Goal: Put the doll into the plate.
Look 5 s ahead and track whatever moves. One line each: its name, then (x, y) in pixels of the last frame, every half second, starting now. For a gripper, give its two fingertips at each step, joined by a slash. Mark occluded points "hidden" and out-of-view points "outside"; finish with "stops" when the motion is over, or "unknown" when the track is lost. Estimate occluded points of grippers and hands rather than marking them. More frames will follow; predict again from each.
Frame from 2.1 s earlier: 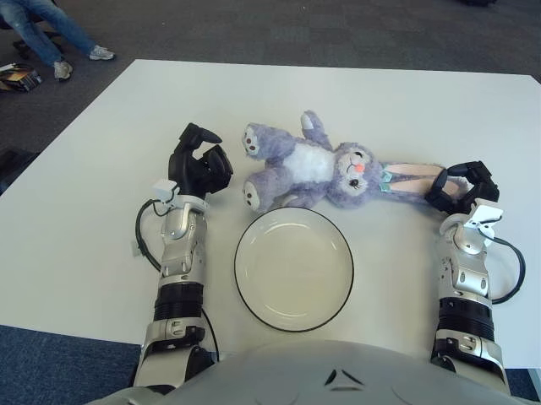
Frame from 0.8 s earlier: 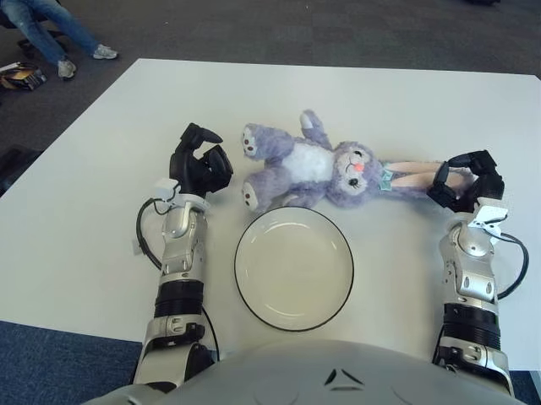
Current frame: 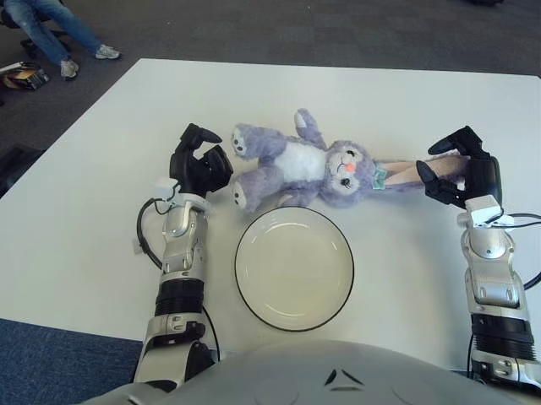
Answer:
right gripper: (418, 161)/(428, 152) (407, 174)/(428, 135) (434, 152)/(488, 107) (430, 154)/(479, 105) (425, 156)/(470, 103) (394, 175)/(418, 115) (381, 188)/(390, 124) (379, 192)/(388, 123) (372, 196)/(385, 119) (365, 194)/(380, 116) (359, 188)/(372, 111)

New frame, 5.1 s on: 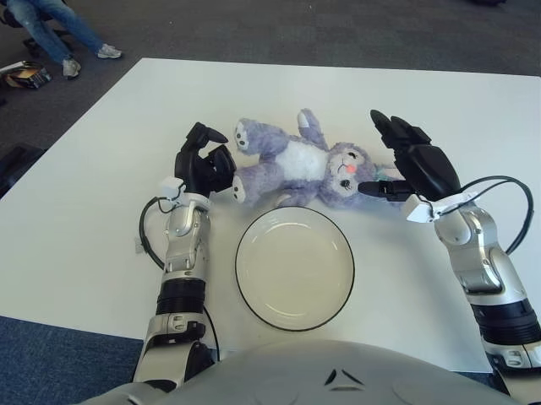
purple plush rabbit doll: (318, 167) (318, 167) (319, 167) (320, 167) (319, 167) (319, 166) (320, 164) (322, 162) (325, 160) (328, 159) (329, 159)
right gripper: (358, 187)/(371, 111) (343, 182)/(352, 107) (336, 185)/(337, 115) (330, 194)/(325, 127) (328, 200)/(318, 138) (331, 201)/(320, 144) (333, 203)/(322, 146) (335, 204)/(326, 148) (337, 203)/(332, 150) (339, 199)/(338, 150) (340, 198)/(341, 150)

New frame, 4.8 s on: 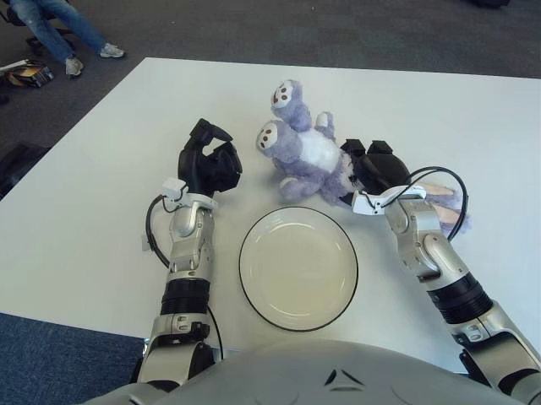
purple plush rabbit doll: (329, 159) (329, 159) (333, 158) (338, 157) (344, 155) (350, 149) (343, 149) (331, 157) (303, 191) (291, 203) (281, 227)
right gripper: (340, 198)/(341, 150) (341, 198)/(342, 150) (345, 198)/(346, 150) (350, 198)/(350, 150) (356, 197)/(357, 149) (363, 193)/(367, 142) (358, 202)/(362, 143) (353, 213)/(355, 154) (345, 229)/(328, 165) (341, 242)/(316, 176) (340, 258)/(305, 192)

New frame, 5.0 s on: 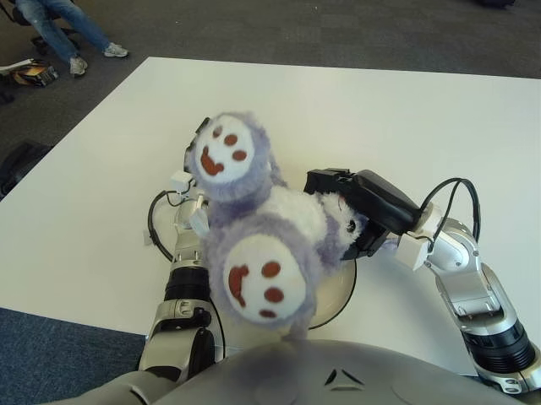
purple plush rabbit doll: (281, 227) (279, 235) (278, 239) (277, 230) (274, 243) (272, 254) stops
right gripper: (340, 258)/(305, 192) (341, 263)/(303, 199) (341, 267)/(302, 202) (341, 268)/(303, 202) (339, 271)/(296, 202) (338, 266)/(291, 195) (347, 253)/(304, 177) (356, 240)/(317, 160) (368, 223)/(338, 140) (385, 190)/(381, 116) (393, 168)/(413, 98)

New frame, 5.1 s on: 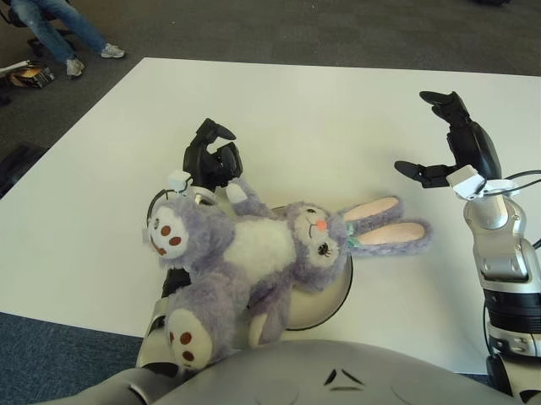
right gripper: (395, 164)/(419, 94) (397, 163)/(432, 107) (402, 149)/(434, 111) (401, 150)/(430, 120) (400, 151)/(426, 129) (400, 152)/(423, 138) (401, 149)/(415, 142) (403, 147)/(408, 146) (406, 149)/(409, 149) stops

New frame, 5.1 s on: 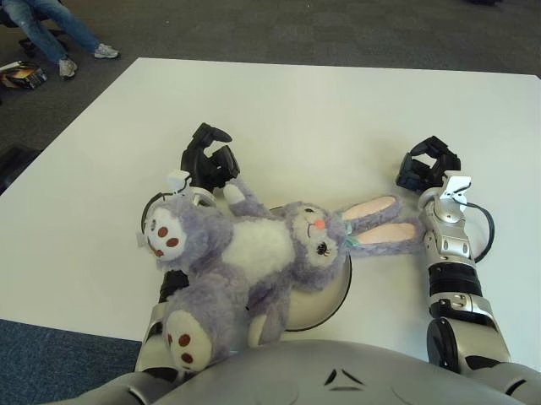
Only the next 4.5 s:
right gripper: (407, 153)/(410, 154) (407, 154)/(409, 155) (408, 156)/(411, 157) (410, 158)/(414, 156) (412, 158)/(416, 152) (416, 156)/(420, 151) (420, 147)/(423, 146) (425, 139)/(428, 141) stops

